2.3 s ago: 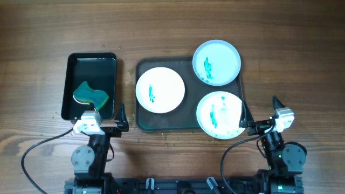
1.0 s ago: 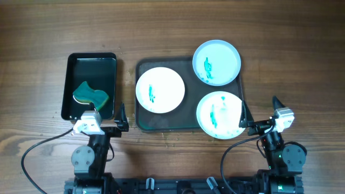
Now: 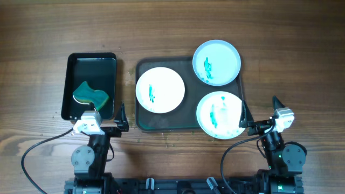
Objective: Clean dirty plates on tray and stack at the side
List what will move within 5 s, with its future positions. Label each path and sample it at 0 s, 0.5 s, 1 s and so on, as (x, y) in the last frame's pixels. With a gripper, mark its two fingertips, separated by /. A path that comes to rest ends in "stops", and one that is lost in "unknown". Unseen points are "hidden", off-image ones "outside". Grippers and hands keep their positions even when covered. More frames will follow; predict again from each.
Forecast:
robot's left gripper: (93, 104)/(120, 103) (93, 103)/(120, 103) (92, 103)/(119, 103) (86, 85)/(115, 79) (93, 82)/(120, 73) (88, 89)/(114, 78) (81, 92)/(106, 80) (80, 93)/(105, 81) (80, 93)/(105, 81) (83, 98)/(92, 88) (87, 101)/(94, 90)
robot's right gripper: (244, 101)/(273, 97) (245, 101)/(274, 97) (243, 101)/(270, 94) (238, 82)/(263, 79) (194, 76)/(211, 77) (181, 84)/(187, 85) (178, 89)/(181, 89) (185, 92)/(185, 92) stops

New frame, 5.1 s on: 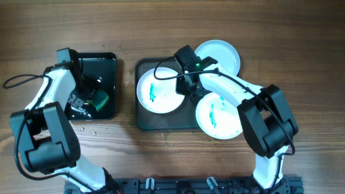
green sponge: (95, 99) (96, 98) (94, 94) (126, 86) (156, 95) (152, 96) (149, 97) (151, 95) (153, 94) (159, 93) (157, 87)
robot's left gripper: (86, 105)/(96, 91) (92, 99)/(92, 99) (91, 90)/(91, 90) (124, 83)/(124, 83) (156, 92)/(156, 92) (139, 92)/(139, 92) (147, 91)/(147, 91) (165, 84)/(165, 84) (159, 96)/(159, 96) (145, 90)/(145, 90) (157, 82)/(157, 82)

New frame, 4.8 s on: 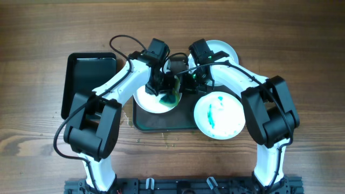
green sponge: (171, 94) (136, 76) (128, 72) (128, 72) (139, 73) stops
white plate: (157, 90) (158, 90) (169, 79) (178, 72) (229, 59) (270, 84) stops
white plate: (220, 115) (220, 115) (220, 115) (220, 115) (220, 115) (220, 115) (220, 115) (220, 115) (212, 112) (191, 105) (170, 97)
robot's left gripper: (170, 93)/(170, 93) (135, 69)/(135, 69) (126, 64)/(126, 64) (126, 64)/(126, 64) (136, 65)/(136, 65) stops
robot's right gripper: (180, 91)/(180, 92) (181, 92)/(181, 92) (194, 76)/(195, 76) (192, 71)/(192, 71) (256, 62)/(256, 62) (291, 98)/(291, 98) (272, 102)/(278, 108) (243, 114)/(249, 116) (242, 116)/(242, 116) (204, 96)/(204, 96) (186, 96)/(186, 96)

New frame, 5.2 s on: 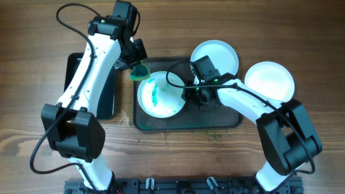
green sponge: (139, 72) (143, 73) (146, 76) (146, 78) (145, 86) (153, 100) (166, 104) (169, 101) (172, 100) (170, 101) (161, 96)
white plate: (162, 94) (162, 94) (162, 94) (162, 94) (161, 95) (159, 97) (159, 97) (159, 97) (159, 98) (158, 103) (157, 100)
robot's left gripper: (137, 64)/(137, 64) (142, 65)/(142, 64) (146, 66)/(146, 66) (145, 70)/(145, 70) (144, 71)/(144, 71) (151, 98)/(151, 98) (150, 103)/(150, 103) (156, 89)/(156, 89) (163, 93)/(163, 93) (173, 97)/(174, 97) (144, 106)/(144, 106)
robot's right gripper: (182, 97)/(187, 98) (182, 96)/(190, 97) (186, 88)/(193, 88) (183, 97)/(187, 97) (182, 97)/(182, 97) stops

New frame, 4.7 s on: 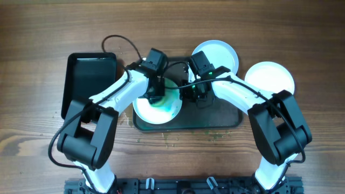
green sponge: (157, 96) (164, 97) (154, 98) (136, 92) (132, 86) stops
white plate: (157, 100) (157, 100) (157, 100) (167, 93) (191, 91) (204, 100) (205, 103) (232, 90) (276, 67) (267, 81) (269, 84)
pale blue plate: (215, 63) (215, 63) (215, 63) (215, 63) (215, 63) (215, 63) (215, 63) (215, 59) (215, 51) stops
robot's left gripper: (155, 93)/(155, 93) (163, 109)/(163, 109) (142, 99)/(142, 99) (129, 79)/(129, 79) (128, 77)/(128, 77) stops
robot's right gripper: (181, 98)/(181, 98) (181, 98)/(181, 98) (181, 97)/(181, 97) (191, 91)/(192, 91) (194, 74)/(194, 74) (191, 68)/(191, 68) (224, 98)/(235, 101) (225, 107)/(225, 107) (293, 86)/(294, 86) (289, 89)/(289, 89) (274, 84)/(284, 90)

